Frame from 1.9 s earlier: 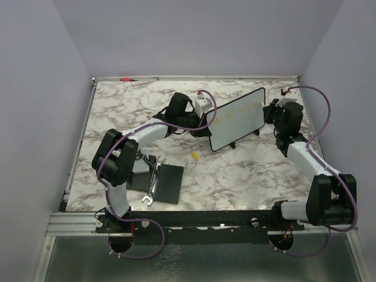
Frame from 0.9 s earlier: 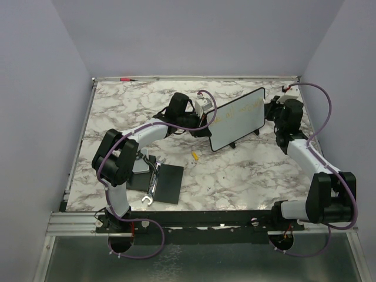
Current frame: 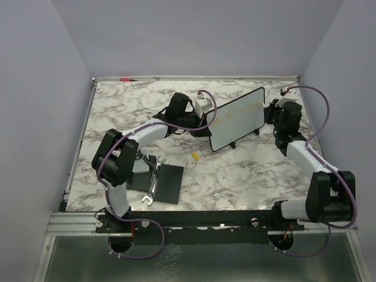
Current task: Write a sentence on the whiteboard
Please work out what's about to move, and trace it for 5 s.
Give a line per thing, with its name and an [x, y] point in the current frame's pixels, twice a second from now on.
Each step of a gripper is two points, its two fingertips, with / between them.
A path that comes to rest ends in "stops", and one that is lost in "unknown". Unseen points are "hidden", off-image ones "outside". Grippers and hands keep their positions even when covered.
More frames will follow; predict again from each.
white marker pen: [269, 109] [269, 111] [269, 113] [262, 122] [239, 139] [226, 142] [225, 141] [224, 141] [226, 142] [227, 141] [226, 139]
robot's right gripper: [265, 109]/[266, 109] [266, 112]/[267, 112] [267, 113]/[268, 113] [266, 113]/[267, 113] [238, 139]/[238, 139] [226, 140]/[227, 140] [223, 140]/[224, 140] [223, 139]/[224, 139] [226, 142]/[226, 142] [227, 139]/[228, 139] [227, 137]/[227, 137]

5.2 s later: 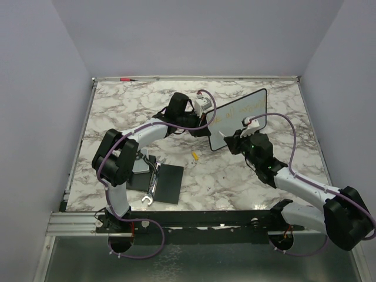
white marker pen: [226, 139] [225, 143] [223, 149] [227, 143] [229, 140] [228, 138] [227, 141] [229, 143] [229, 140] [229, 138] [231, 137]
robot's right gripper: [226, 137]/[227, 137] [225, 142]/[226, 142] [223, 147]/[223, 147] [228, 139]/[229, 139] [229, 137]/[230, 137] [227, 137]/[228, 137] [227, 139]/[227, 139] [230, 141]/[230, 141] [230, 137]/[231, 136] stops

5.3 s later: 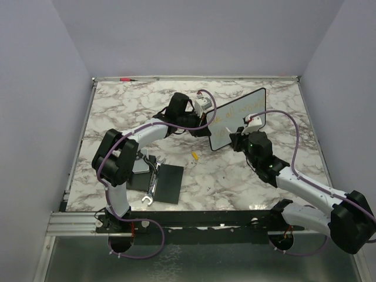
white marker pen: [231, 136] [231, 137] [231, 140] [232, 141] [234, 138] [234, 137] [235, 140] [238, 138] [243, 136] stops
robot's right gripper: [232, 134]/[233, 134] [231, 135]/[232, 135] [231, 137]/[232, 137] [233, 141]/[234, 141] [234, 134]/[235, 134] [234, 134]/[235, 134] [235, 139]/[236, 139] [239, 134]/[240, 134] stops

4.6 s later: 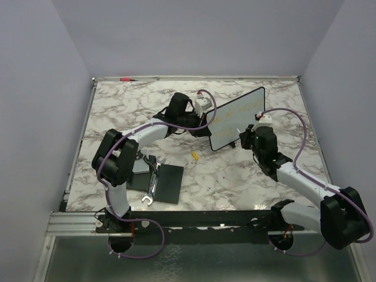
white marker pen: [242, 136] [241, 137] [241, 137] [241, 137] [256, 137] [258, 137] [258, 136] [252, 139] stops
robot's left gripper: [211, 133]/[211, 134] [211, 133]/[211, 134] [211, 133]/[211, 134] [211, 133]/[211, 134] [211, 133]/[211, 134] [209, 132]/[213, 137] [202, 128]/[211, 140] [192, 137]/[201, 151] [194, 154]/[200, 170] [195, 154]/[199, 169] [197, 153]/[200, 164]
robot's right gripper: [242, 134]/[243, 134] [242, 135]/[243, 135] [241, 136]/[242, 136] [242, 135]/[242, 136] [258, 134]/[258, 134] [259, 135]/[260, 136] [259, 134]/[260, 134] [253, 138]/[254, 138] stops

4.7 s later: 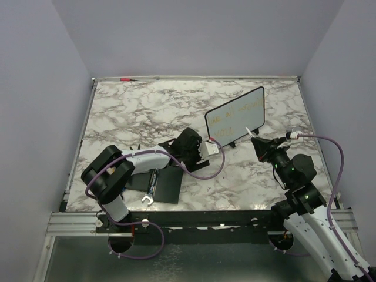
white marker pen: [253, 137] [253, 138] [253, 138] [255, 139] [256, 139] [257, 139] [257, 139] [257, 139] [257, 139] [257, 139] [248, 143]
robot's left gripper: [195, 151]/[200, 166] [197, 155]/[200, 164] [197, 167]/[201, 175] [197, 159]/[204, 163] [196, 157]/[201, 159] [191, 155]/[197, 157] [187, 158]/[194, 159] [189, 160]/[196, 162] [191, 161]/[196, 162] [194, 160]/[195, 160] [187, 151]/[187, 151]

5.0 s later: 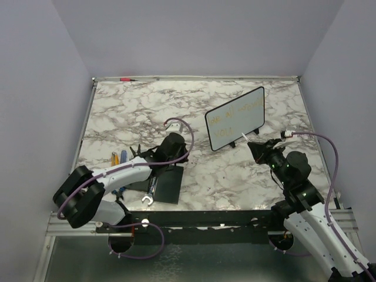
white marker pen: [250, 143] [224, 149] [203, 152] [193, 148] [184, 144] [182, 144] [183, 142] [181, 141] [177, 139] [177, 137] [184, 135]
yellow marker cap: hidden hidden [171, 128] [169, 128] [168, 127] [168, 127] [168, 127] [168, 126] [167, 126] [168, 124] [175, 122]
robot's left gripper: [187, 153]/[188, 153] [178, 135]/[178, 134] [169, 125]/[169, 125] [167, 125]/[167, 125] [167, 125]/[167, 125] [167, 125]/[167, 125] [167, 125]/[167, 125] [168, 125]/[168, 125] [167, 126]/[167, 126] [164, 124]/[164, 124] [168, 124]/[168, 122]
robot's right gripper: [250, 142]/[250, 142] [229, 143]/[229, 143] [200, 154]/[201, 153] [188, 145]/[188, 145] [183, 144]/[184, 144] [181, 143]/[182, 142] [181, 142]/[182, 142] [181, 141]/[181, 140] [175, 137]/[176, 137] [171, 134]/[172, 134] [177, 133]/[178, 133]

